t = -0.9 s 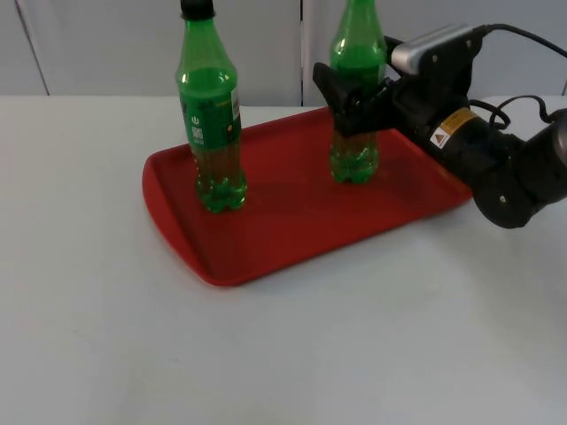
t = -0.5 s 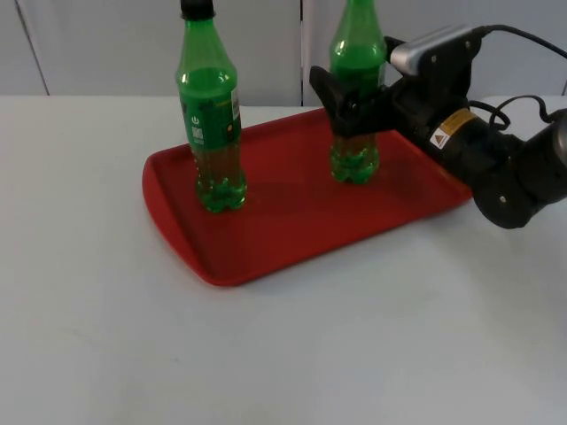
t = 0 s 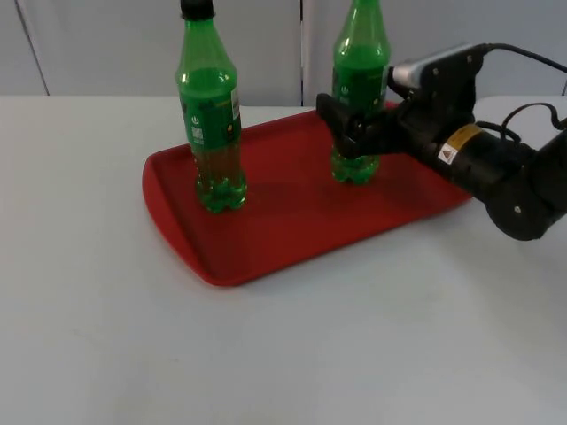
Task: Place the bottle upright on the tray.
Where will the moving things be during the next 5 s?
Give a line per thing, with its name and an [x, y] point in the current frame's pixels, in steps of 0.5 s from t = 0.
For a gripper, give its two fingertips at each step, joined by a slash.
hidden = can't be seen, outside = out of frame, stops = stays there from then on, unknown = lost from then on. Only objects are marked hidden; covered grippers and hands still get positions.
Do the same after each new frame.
robot's right gripper: [330, 101]/[383, 80] [360, 142]/[415, 118] [417, 179]/[479, 156] [446, 140]/[518, 120] [432, 130]/[511, 104] [494, 132]/outside outside outside outside stops

